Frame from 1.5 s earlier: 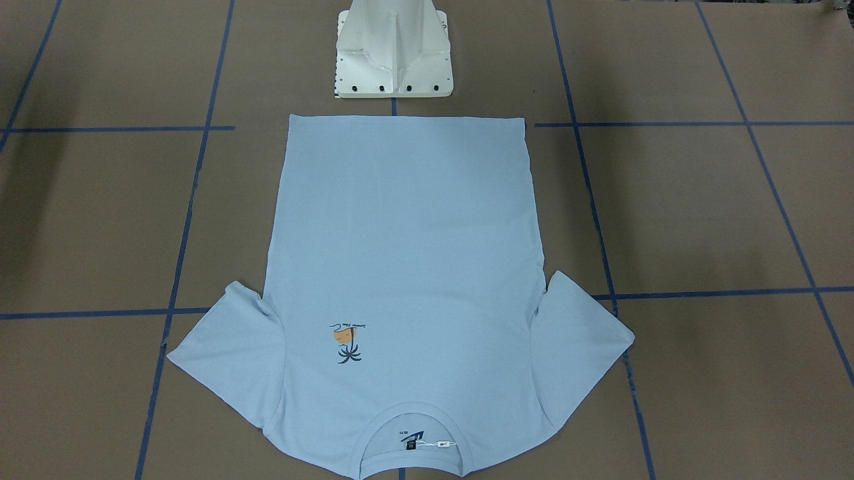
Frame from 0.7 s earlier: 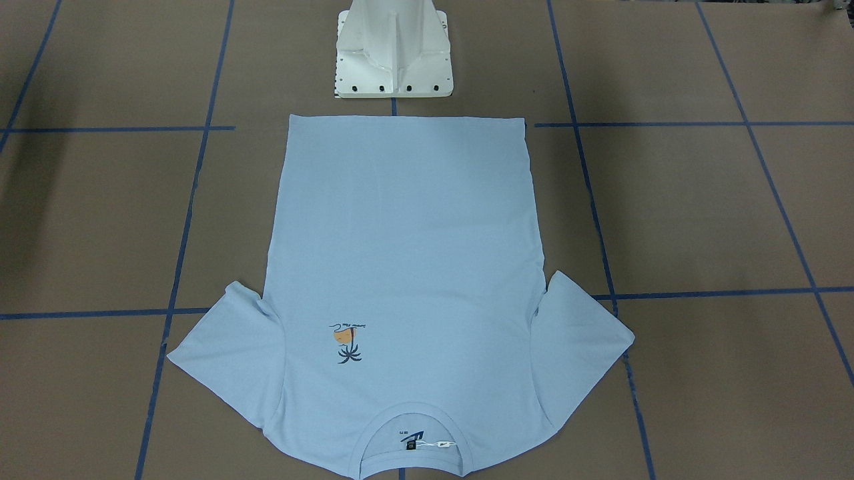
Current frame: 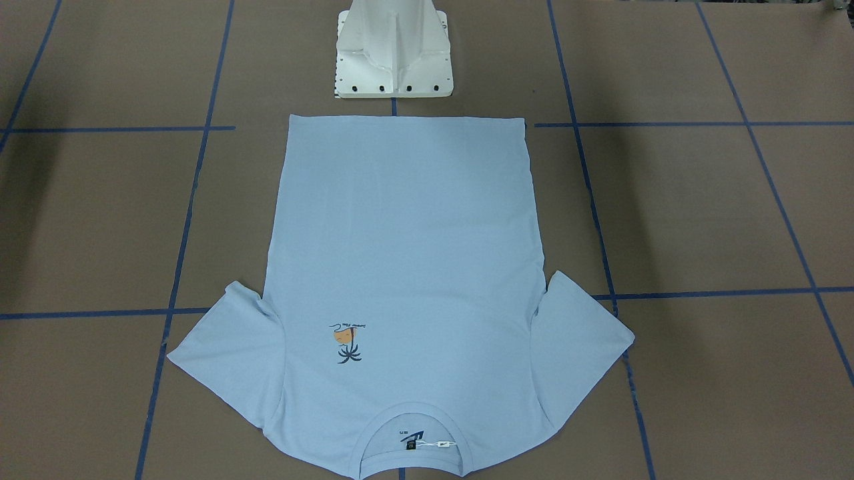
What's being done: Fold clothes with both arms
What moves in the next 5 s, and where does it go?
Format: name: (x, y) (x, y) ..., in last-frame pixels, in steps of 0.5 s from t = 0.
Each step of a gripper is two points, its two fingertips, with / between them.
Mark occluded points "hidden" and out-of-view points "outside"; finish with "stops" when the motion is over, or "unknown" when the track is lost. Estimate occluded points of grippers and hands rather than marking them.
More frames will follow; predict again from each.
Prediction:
light blue T-shirt: (404, 304) (404, 304) (404, 304) (404, 304) (404, 304) (404, 304) (404, 304) (409, 302) (416, 300) stops
robot's right gripper: outside outside (61, 331)/(5, 336) (164, 362)/(126, 365) (179, 366)/(154, 369) (187, 360)/(165, 363) (186, 361)/(175, 362) (199, 365)/(198, 365) (286, 355)/(286, 355) (325, 362)/(324, 362) (348, 370)/(336, 364)

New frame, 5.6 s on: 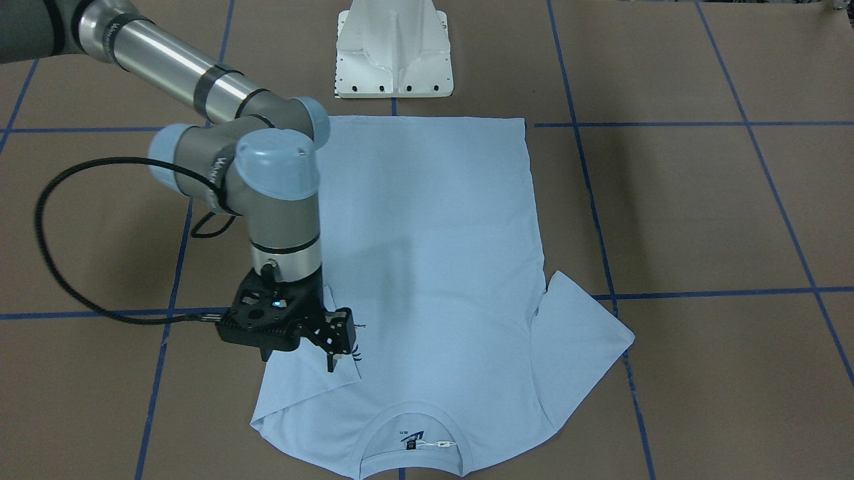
robot's left gripper: outside outside/(847, 211) (827, 267)/(775, 254) (715, 300)/(669, 294) (669, 315)/(633, 316) (649, 331)/(628, 334) (640, 340)/(619, 343) (636, 340)/(619, 343) (626, 341)/(623, 342) (572, 329)/(571, 329) (511, 320)/(510, 320)
robot's right gripper: (336, 369)/(278, 358) (158, 347)/(84, 357) outside outside outside stops

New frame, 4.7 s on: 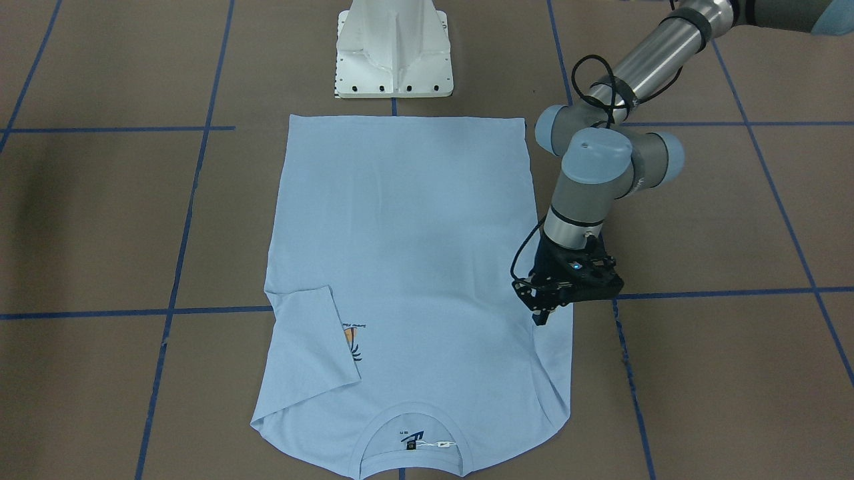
robot's left gripper: (542, 323)/(541, 323) (504, 325)/(503, 326) (486, 336)/(485, 336) (497, 319)/(472, 319) (535, 256)/(486, 250) (564, 211)/(516, 203) (579, 174)/(536, 167) (543, 143)/(512, 141) (531, 121)/(503, 121) stops
robot's right gripper: outside outside outside outside outside (143, 205)/(96, 207) (232, 146)/(190, 142) (277, 106)/(239, 103) (298, 89)/(261, 89) stops

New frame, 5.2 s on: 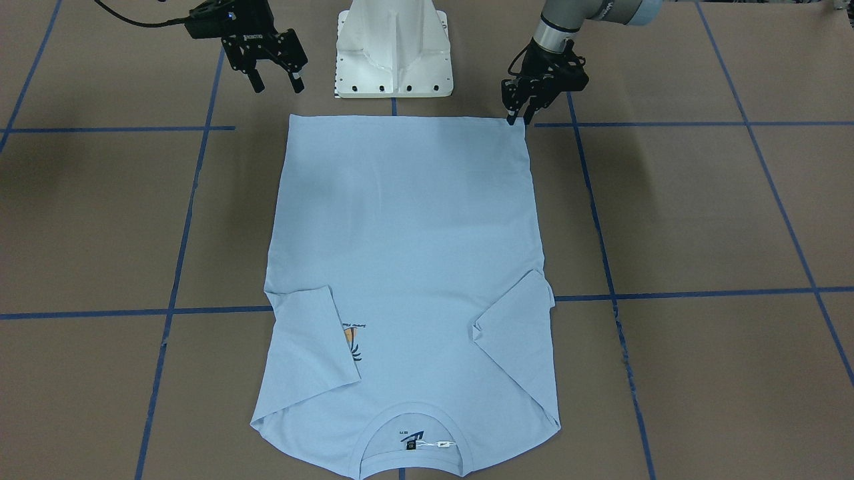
robot's right gripper: (300, 93)/(263, 93) (299, 98)/(262, 97) (300, 98)/(263, 98) (305, 97)/(270, 97) (316, 110)/(285, 107) (303, 123)/(279, 119) (305, 122)/(281, 117) (301, 120)/(285, 117) (300, 118)/(287, 115) stops

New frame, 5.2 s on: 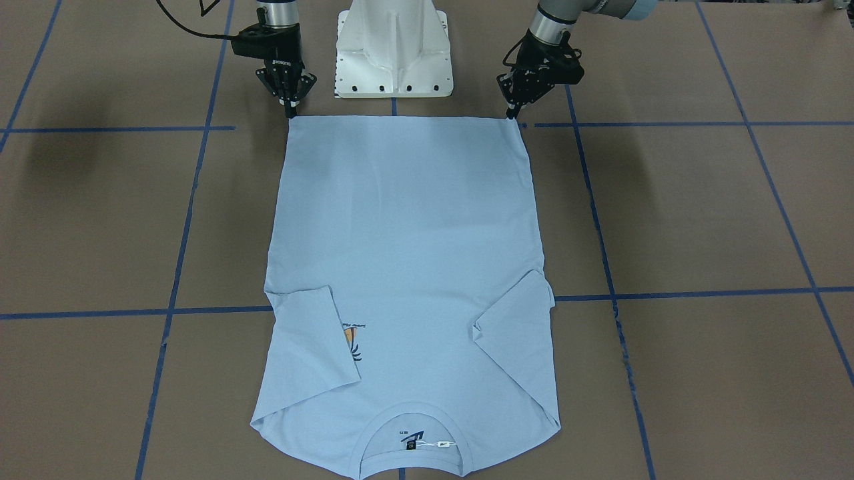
light blue T-shirt: (407, 295) (404, 258) (402, 223) (405, 205) (409, 229) (414, 267) (416, 279) (417, 285) (415, 292) stops
robot's left gripper: (510, 119)/(509, 119) (504, 105)/(504, 105) (508, 21)/(507, 21) (524, 7)/(523, 7) (528, 98)/(527, 98) (549, 204)/(549, 204) (549, 294)/(548, 294) (554, 328)/(553, 328) (560, 332)/(559, 332) (572, 339)/(572, 339) (589, 333)/(558, 333)
robot's right gripper: (292, 118)/(292, 118) (285, 109)/(285, 109) (261, 42)/(261, 42) (258, 34)/(258, 34) (274, 109)/(274, 109) (271, 216)/(271, 216) (285, 294)/(285, 294) (271, 327)/(271, 327) (257, 335)/(257, 335) (254, 337)/(254, 337) (273, 337)/(249, 331)

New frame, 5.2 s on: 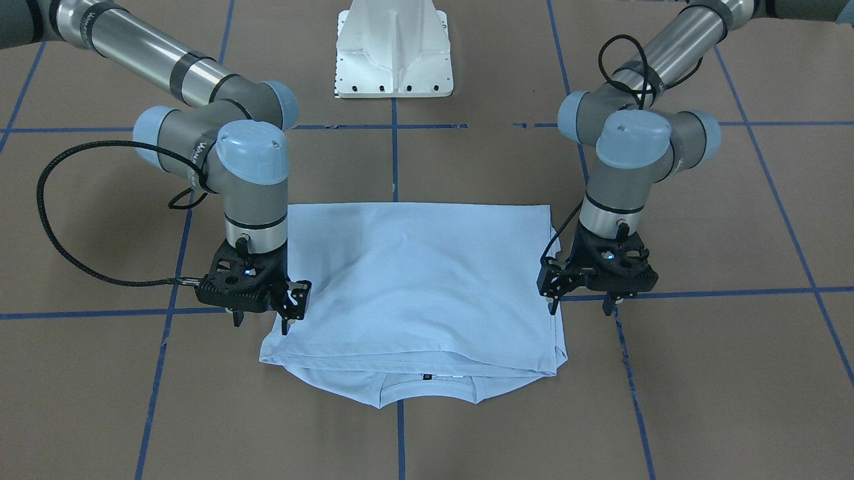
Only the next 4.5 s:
light blue T-shirt: (416, 299) (416, 299) (416, 299) (416, 299) (416, 299) (416, 299) (421, 300) (448, 311) (484, 326) (520, 341)
robot's left gripper: (601, 315)/(555, 314) (600, 238)/(553, 232) (575, 211)/(540, 208) (566, 214)/(544, 213) (555, 210)/(537, 209) (547, 209)/(538, 208) (551, 213)/(551, 213) (614, 257)/(613, 257) (661, 346)/(661, 346) (705, 393)/(703, 393)
robot's right gripper: (282, 331)/(243, 324) (275, 297)/(218, 295) (268, 289)/(211, 289) stops

